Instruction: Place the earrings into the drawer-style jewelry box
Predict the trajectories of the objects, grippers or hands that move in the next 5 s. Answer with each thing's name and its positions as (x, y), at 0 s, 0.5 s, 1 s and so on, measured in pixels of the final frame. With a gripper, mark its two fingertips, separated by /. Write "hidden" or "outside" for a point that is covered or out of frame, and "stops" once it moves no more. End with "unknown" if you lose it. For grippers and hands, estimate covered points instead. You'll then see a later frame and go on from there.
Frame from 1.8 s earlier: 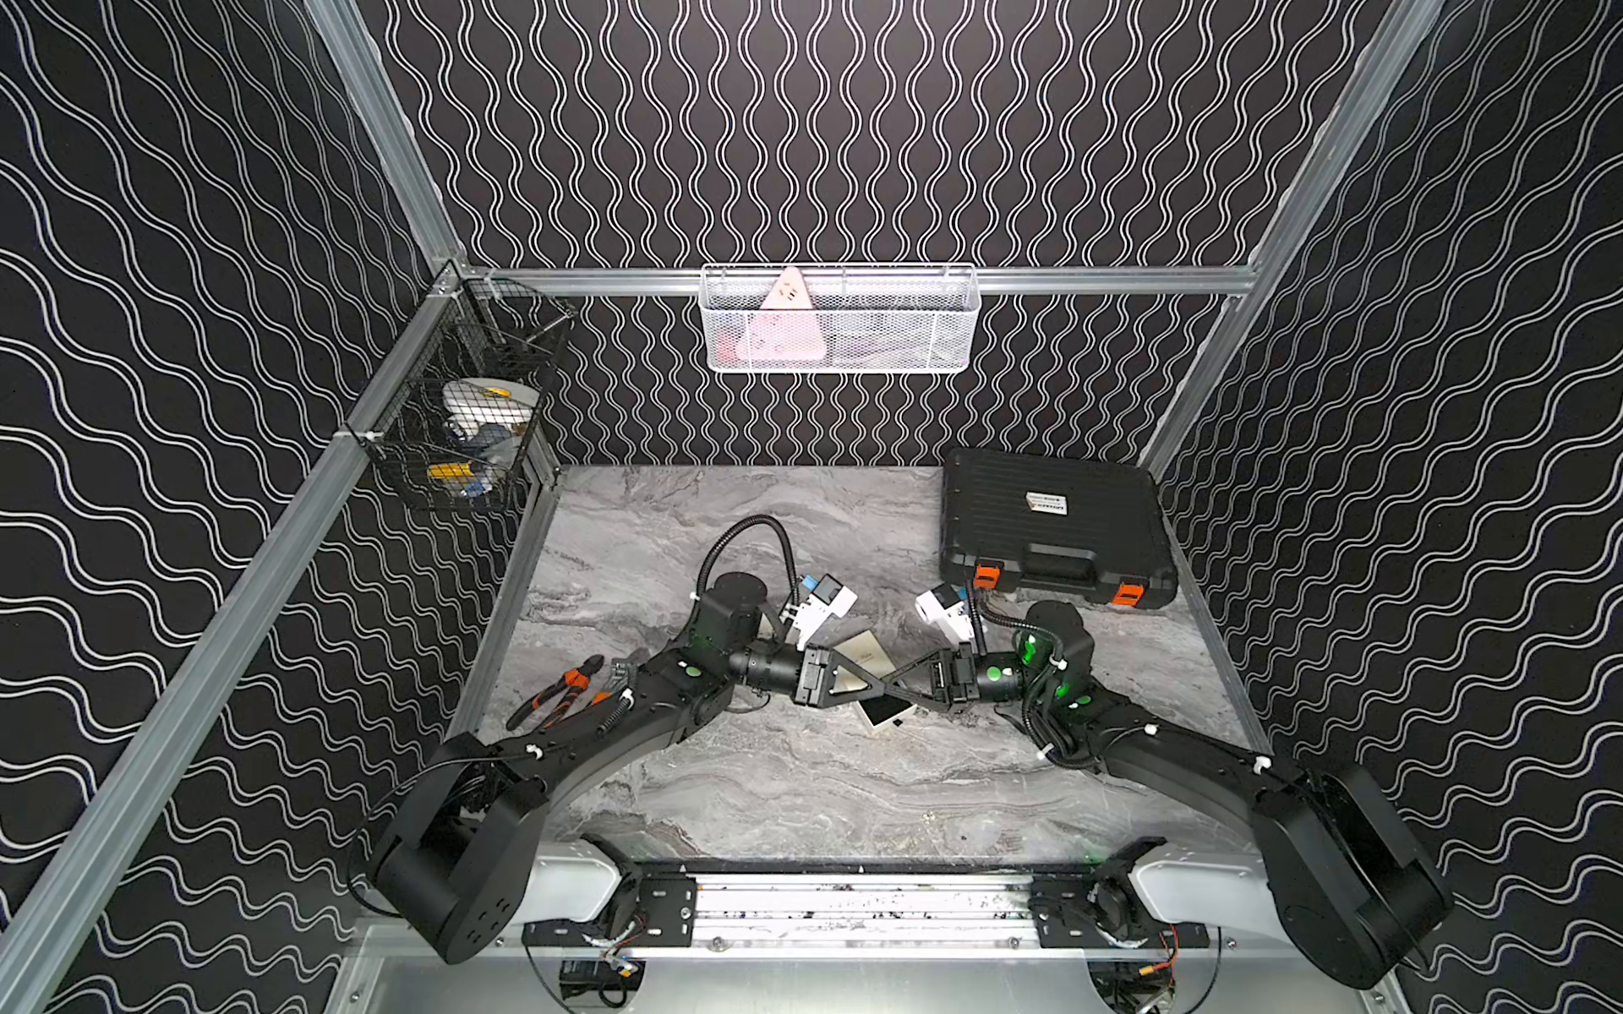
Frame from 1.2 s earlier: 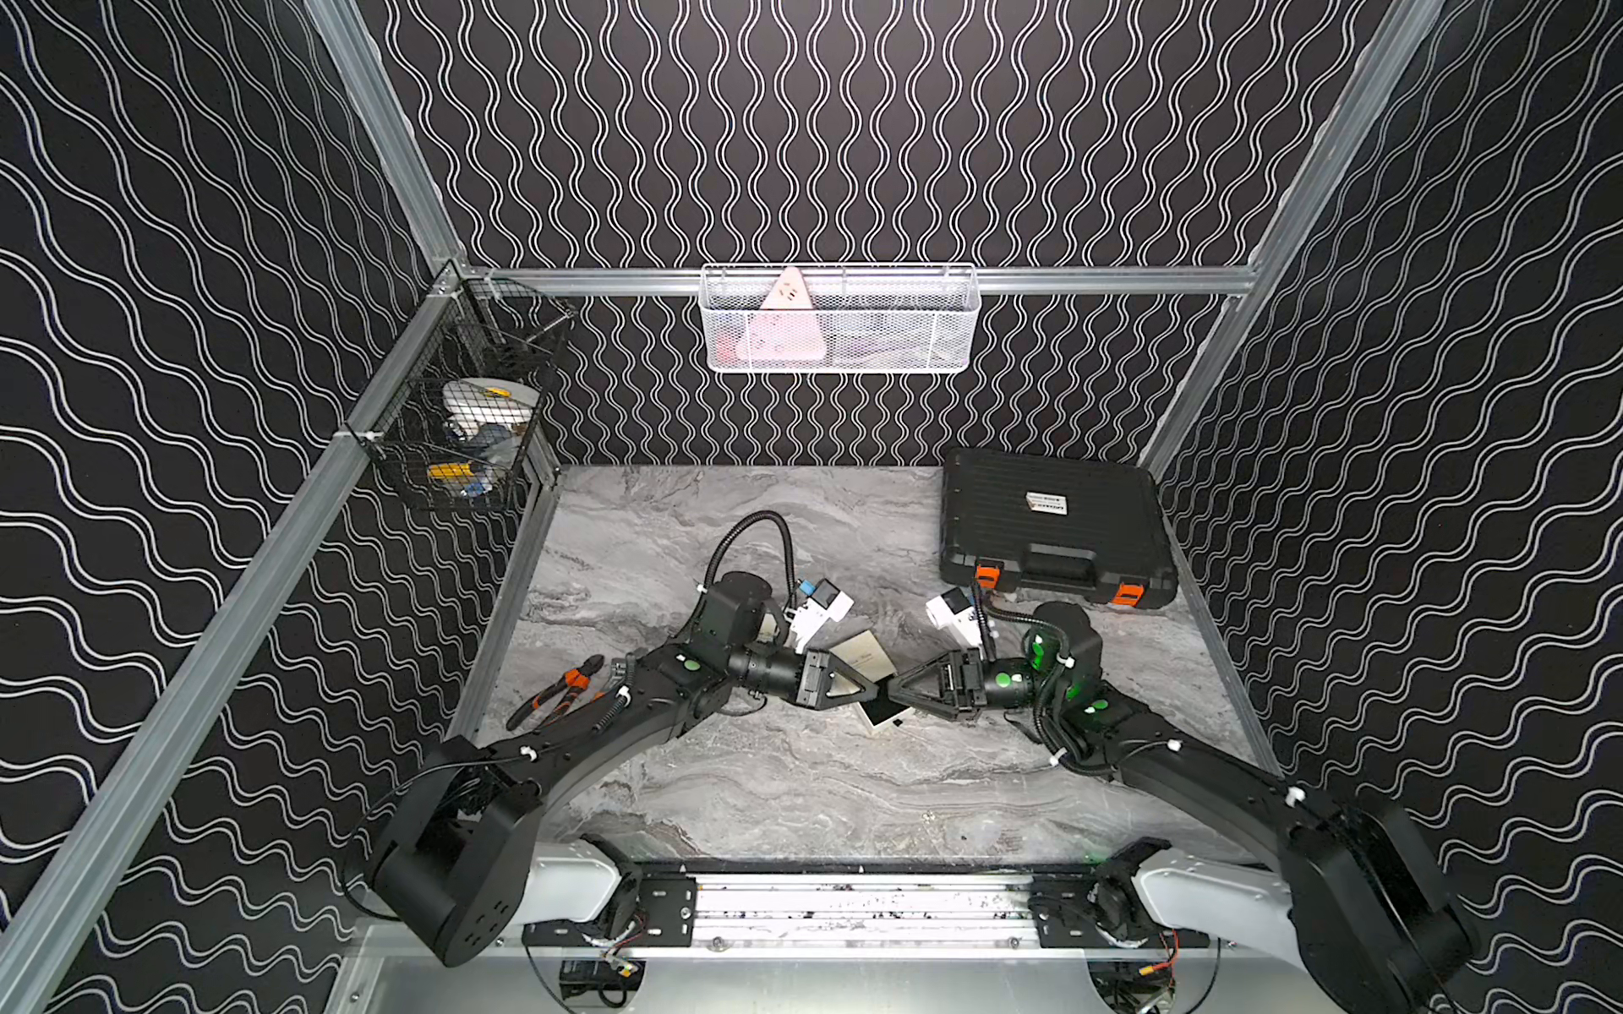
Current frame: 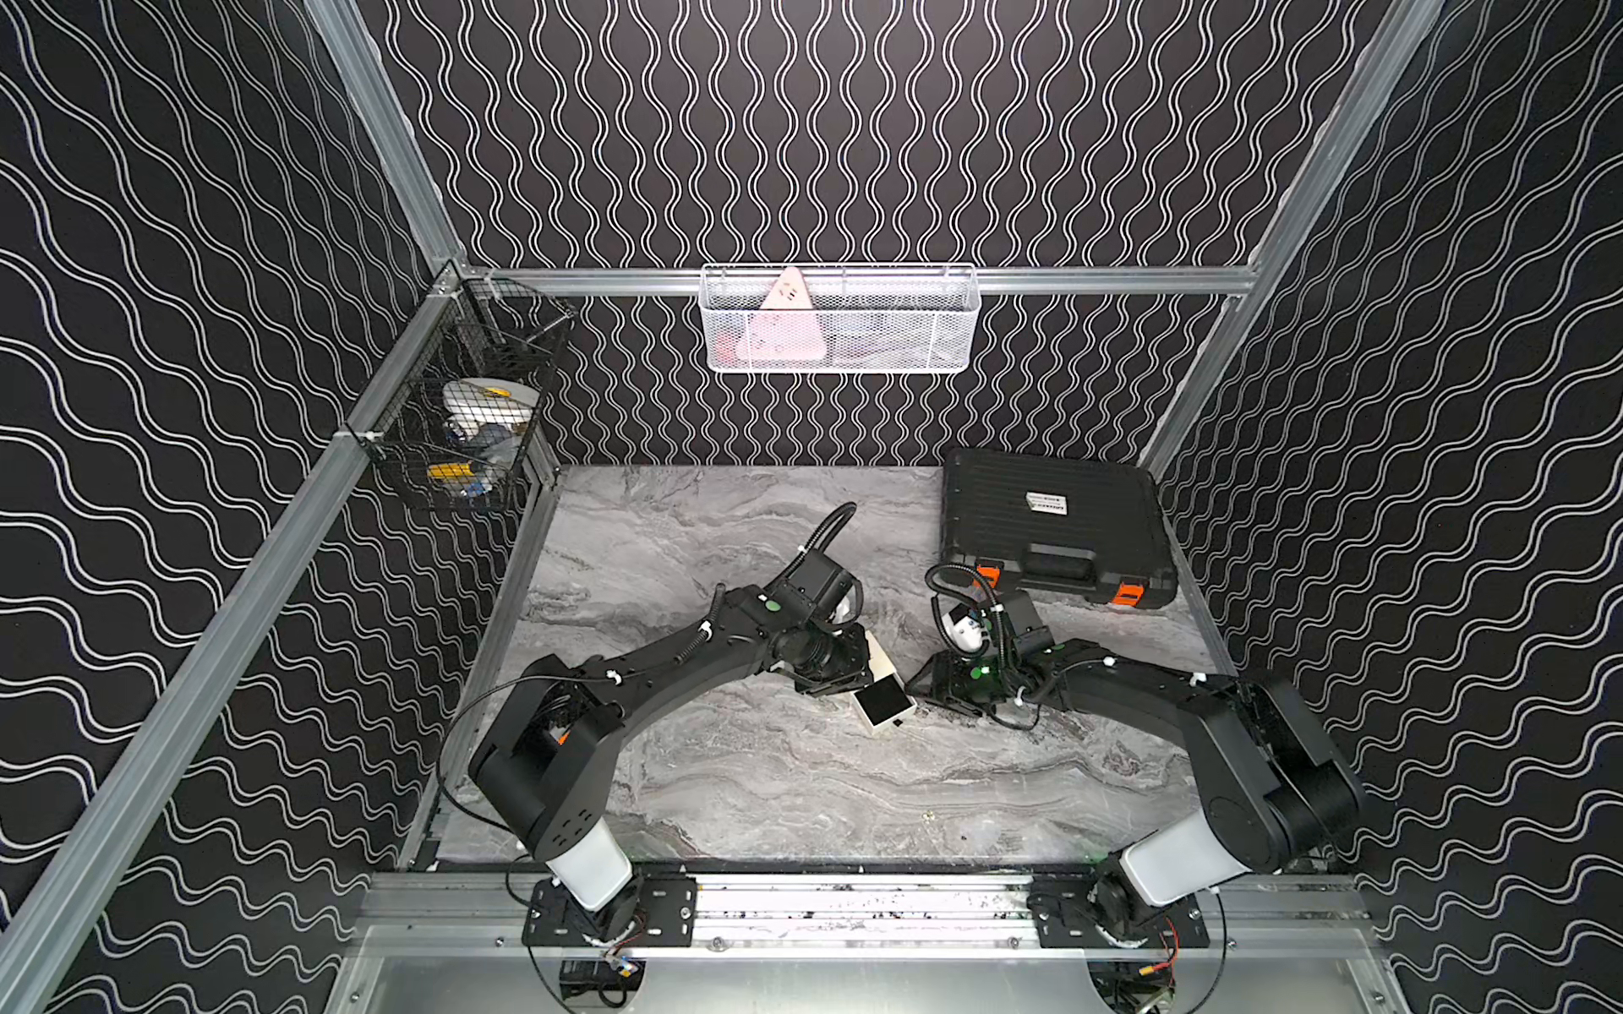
robot's right gripper: (905, 690)/(925, 699) (877, 713)/(895, 718) (909, 678)/(947, 688) (939, 665)/(981, 679) (939, 662)/(980, 677) (936, 664)/(977, 679) stops

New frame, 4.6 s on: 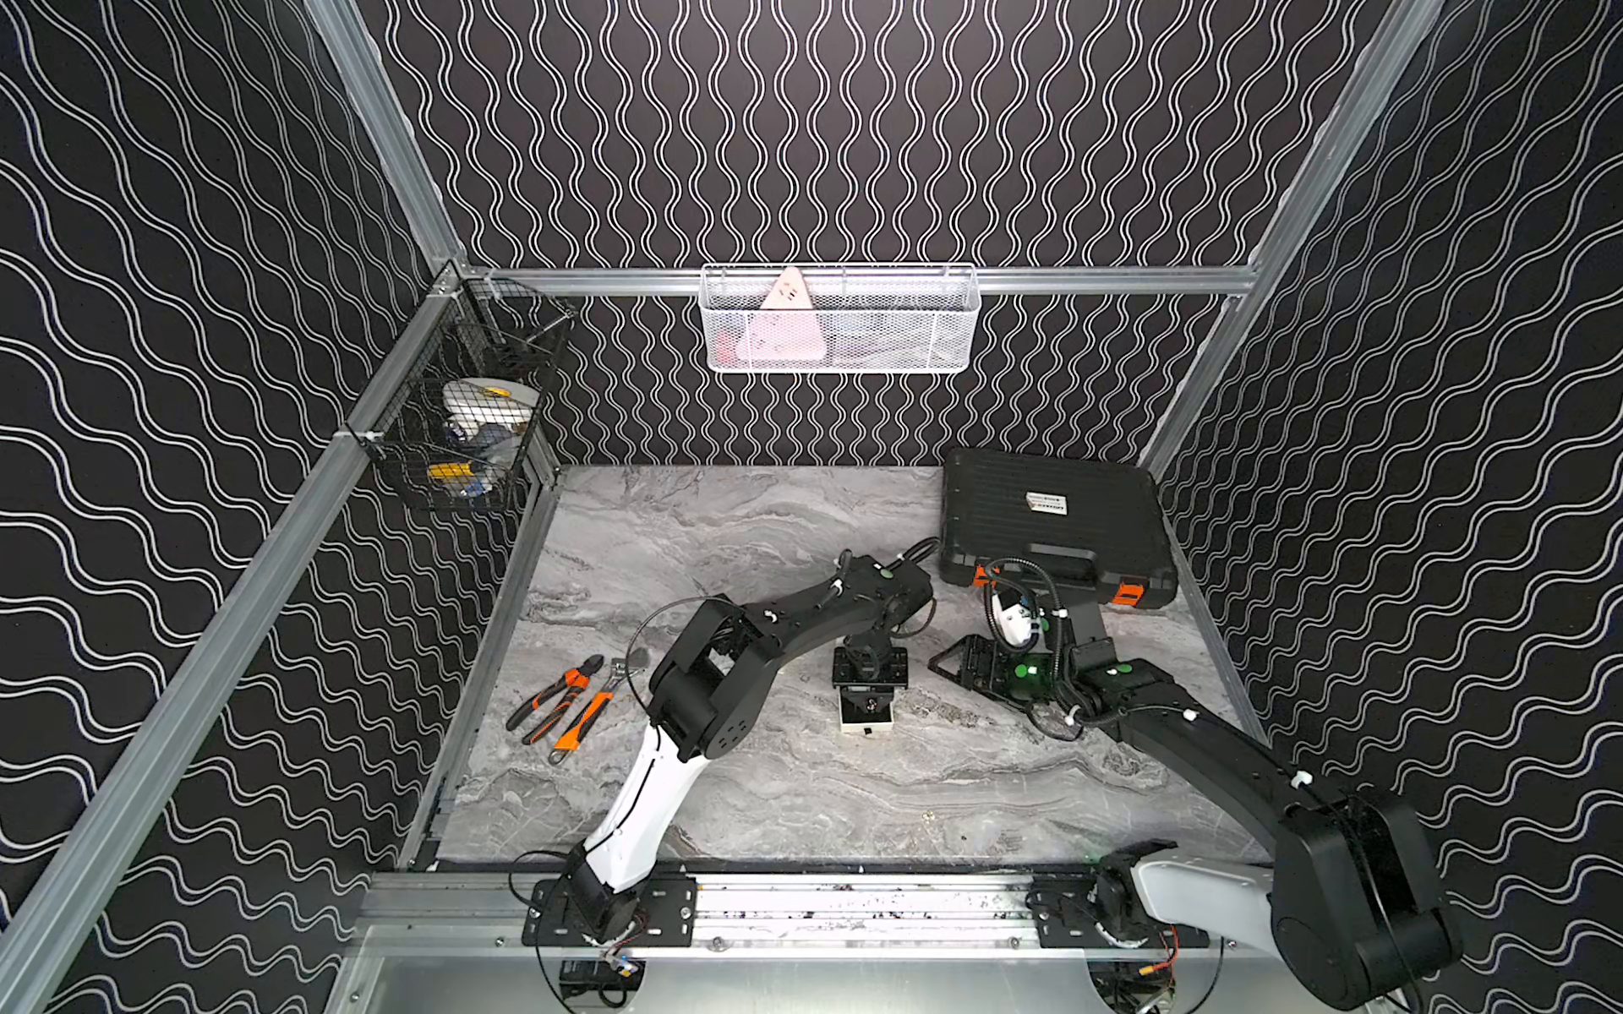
robot's left gripper: (865, 707)/(879, 708) (856, 701)/(881, 702) (849, 696)/(888, 697) (851, 687)/(914, 685) (800, 770)/(863, 765) (805, 778)/(866, 772) (808, 776)/(870, 770) (809, 774)/(871, 768) (824, 703)/(882, 724) (836, 682)/(873, 739) (863, 644)/(891, 706)
robot's right gripper: (931, 664)/(967, 682) (929, 663)/(965, 681) (926, 659)/(960, 677) (943, 677)/(970, 687) (937, 814)/(953, 811) (925, 816)/(937, 814) (926, 814)/(932, 813) (928, 814)/(930, 814) (916, 727)/(916, 727) (913, 691)/(913, 691) (907, 671)/(907, 672)

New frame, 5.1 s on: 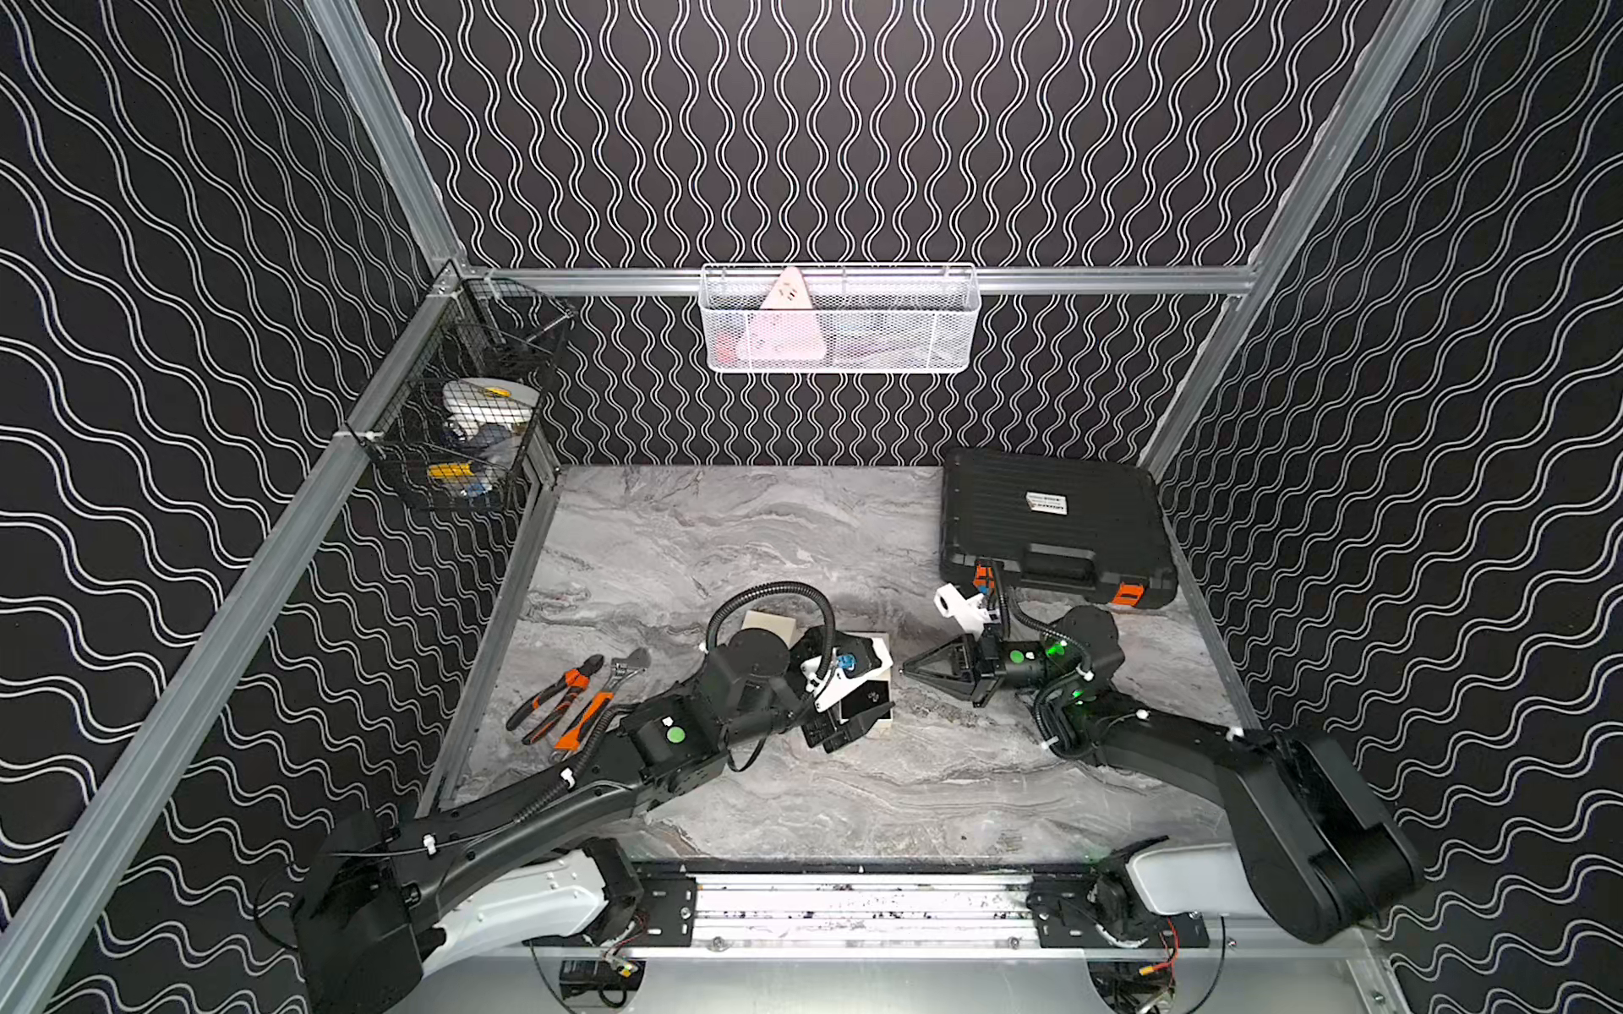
robot's left gripper: (866, 644)/(892, 706) (881, 653)/(898, 696) (888, 646)/(904, 683) (893, 653)/(904, 681) (892, 661)/(898, 676) (890, 663)/(896, 677) (873, 672)/(883, 720) (882, 684)/(886, 724) stops
robot's right gripper: (905, 667)/(905, 667) (903, 653)/(903, 653) (900, 657)/(900, 658) (898, 659)/(898, 660) (896, 662)/(895, 662) (892, 662)/(892, 662) (891, 669)/(891, 669) (882, 690)/(882, 690) stops

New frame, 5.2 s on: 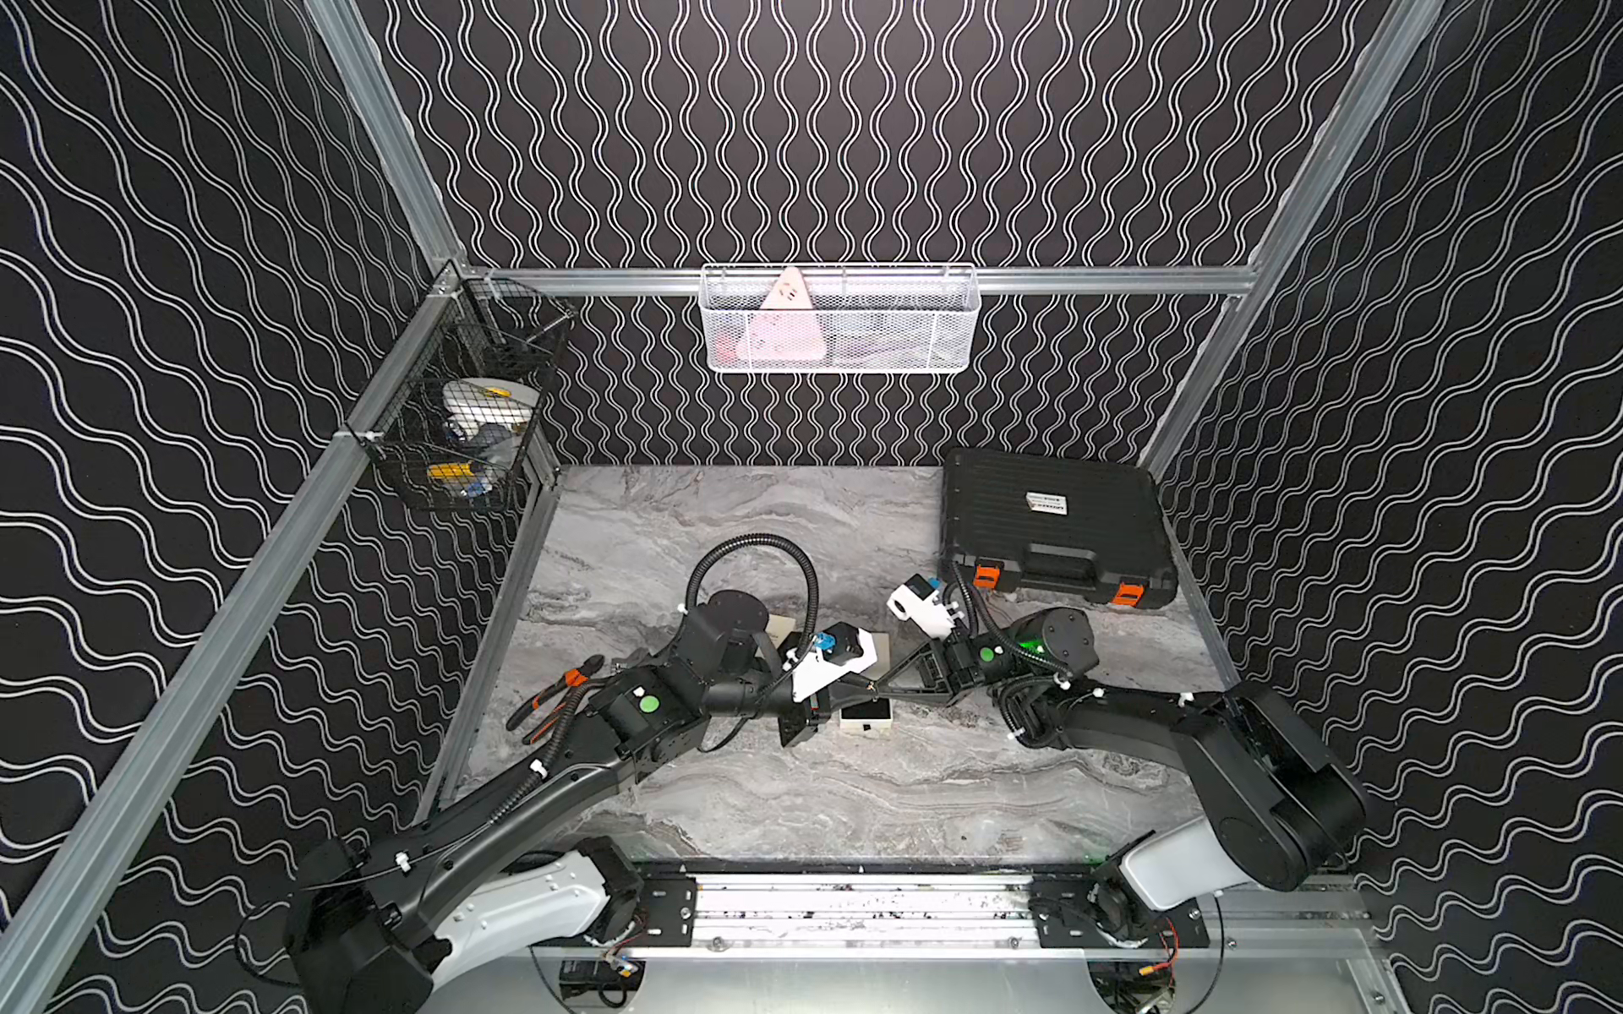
robot's left gripper: (873, 690)/(875, 698) (853, 686)/(855, 690) (849, 687)/(851, 691) (859, 701)/(861, 704) (856, 696)/(857, 699) (855, 695)/(856, 698) (853, 693)/(854, 696) (847, 691)/(852, 703) (824, 670)/(848, 721) (778, 677)/(838, 734) (761, 677)/(826, 715)
robot's right gripper: (876, 689)/(876, 689) (905, 652)/(902, 659) (919, 670)/(926, 677) (886, 680)/(890, 688) (861, 686)/(863, 691) (859, 685)/(862, 693) (858, 691)/(859, 692) (855, 691)/(855, 692) (876, 666)/(876, 666) (869, 689)/(869, 689) (855, 701)/(855, 702)

